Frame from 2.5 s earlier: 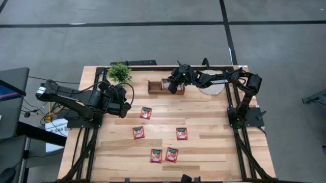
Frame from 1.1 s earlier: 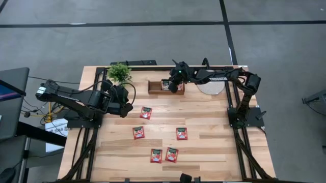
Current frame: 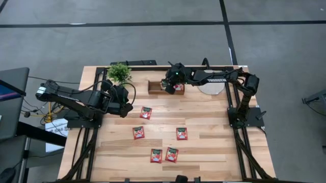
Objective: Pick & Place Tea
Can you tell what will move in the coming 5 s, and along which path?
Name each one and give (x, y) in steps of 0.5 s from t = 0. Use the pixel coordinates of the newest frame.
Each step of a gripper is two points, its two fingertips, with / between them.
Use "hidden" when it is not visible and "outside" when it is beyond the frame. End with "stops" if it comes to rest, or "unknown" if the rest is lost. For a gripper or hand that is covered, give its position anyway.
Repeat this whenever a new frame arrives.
robot's right gripper: (166, 78)/(166, 78) (168, 81)/(168, 80) (168, 82)/(168, 81) (167, 80)/(167, 80) (168, 83)/(168, 83) (168, 79)/(168, 79) (163, 90)/(163, 90) (166, 89)/(166, 89) (166, 87)/(166, 87) (163, 83)/(163, 83) (166, 79)/(166, 79)

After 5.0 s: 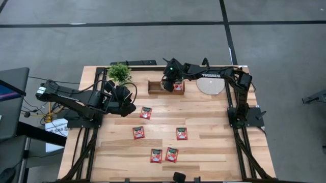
red tea packet: (182, 134) (182, 134) (182, 134) (182, 134) (182, 134) (182, 134) (182, 134) (182, 133) (181, 132) (179, 130) (171, 125)
robot's left gripper: (128, 88)/(132, 93) (128, 88)/(132, 93) (128, 89)/(132, 94) (129, 92)/(133, 97) (130, 94)/(134, 99) (131, 94)/(135, 99) (131, 94)/(135, 99) (131, 94)/(135, 99) (132, 94)/(135, 99) (134, 96)/(137, 101) (146, 108)/(148, 114)
robot's right gripper: (166, 79)/(166, 79) (168, 81)/(168, 81) (164, 75)/(164, 75) (191, 114)/(191, 114) (189, 126)/(189, 126) (185, 129)/(185, 126) (185, 129)/(185, 126) (185, 131)/(185, 127) (186, 129)/(186, 127) (185, 126)/(185, 126) (179, 124)/(179, 124)

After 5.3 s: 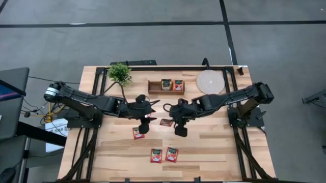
red tea packet: (167, 123) (163, 119) (162, 118) (162, 117) (162, 117) (158, 105) (156, 87) (155, 84) stops
robot's left gripper: (156, 112)/(157, 118) (159, 111)/(160, 118) (161, 110)/(162, 116) (163, 111)/(163, 115) (163, 113)/(163, 113) (160, 101)/(160, 101) (157, 83)/(157, 83) (154, 79)/(154, 79) stops
robot's right gripper: (172, 121)/(172, 121) (170, 117)/(170, 117) (169, 116)/(169, 116) (169, 116)/(169, 116) (169, 116)/(169, 116) (178, 114)/(178, 112) (185, 115)/(186, 112) (189, 104)/(190, 101) (189, 101)/(191, 99) stops

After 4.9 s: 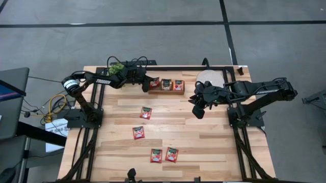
robot's left gripper: (154, 79)/(154, 79) (154, 77)/(154, 79) (149, 74)/(150, 76) (143, 98)/(144, 100) (141, 104)/(143, 106) (141, 105)/(143, 109) (145, 103)/(147, 109) (146, 102)/(146, 109) (146, 102)/(146, 109) (147, 102)/(147, 109) (146, 106)/(146, 110)

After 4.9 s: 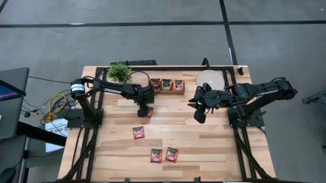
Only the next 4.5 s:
red tea packet: (148, 112) (148, 110) (150, 103) (153, 93) (156, 85) stops
robot's left gripper: (146, 106)/(146, 110) (146, 108)/(146, 109) (149, 104)/(149, 104) (152, 91)/(152, 91) (155, 84)/(155, 84) (155, 82)/(155, 82) (154, 80)/(154, 80) (152, 78)/(152, 78) (154, 80)/(154, 80) (155, 82)/(155, 82)

